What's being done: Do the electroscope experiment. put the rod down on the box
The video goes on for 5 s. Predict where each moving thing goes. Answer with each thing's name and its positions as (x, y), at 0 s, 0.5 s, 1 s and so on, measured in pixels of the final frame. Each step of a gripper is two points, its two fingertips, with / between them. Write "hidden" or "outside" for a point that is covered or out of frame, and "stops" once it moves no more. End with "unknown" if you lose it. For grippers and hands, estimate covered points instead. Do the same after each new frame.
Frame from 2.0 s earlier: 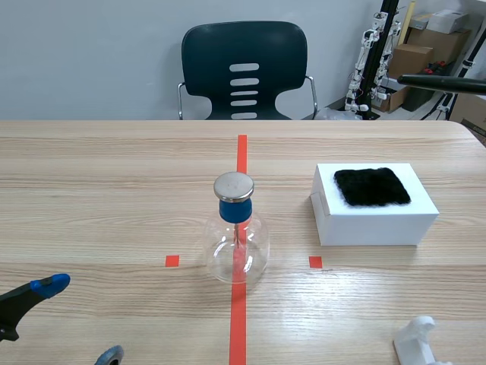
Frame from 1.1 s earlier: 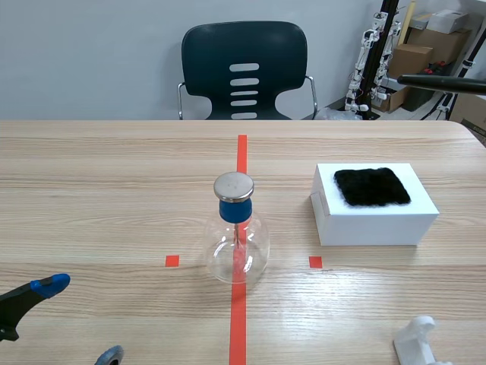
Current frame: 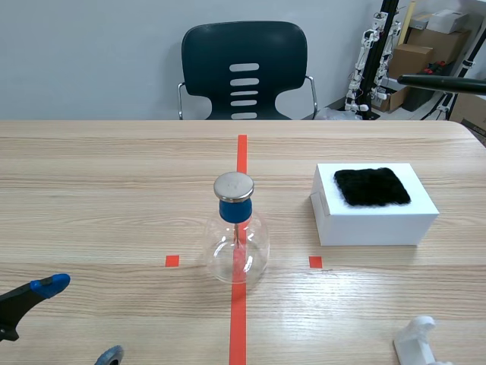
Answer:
black rod with red tape band: (450, 84) (450, 84) (450, 84) (450, 84) (434, 118) (388, 246) (359, 304) (340, 318) (332, 322) (321, 354) (312, 360)
right gripper: outside outside outside outside outside (444, 260)/(441, 281) (419, 297)/(416, 315) (390, 312)/(389, 328) (376, 315)/(374, 330) (369, 343)/(368, 358) (361, 346)/(360, 362)

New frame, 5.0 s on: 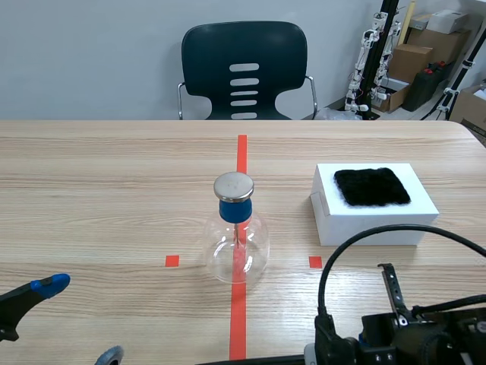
right gripper: (360, 346)/(360, 362) (361, 348)/(361, 363) (357, 329)/(358, 363) (352, 307)/(355, 363) (353, 307)/(356, 363) (366, 298)/(364, 363) (381, 281)/(375, 363) (395, 245)/(382, 343) (410, 209)/(390, 322) (465, 125)/(423, 245) (484, 113)/(439, 233)

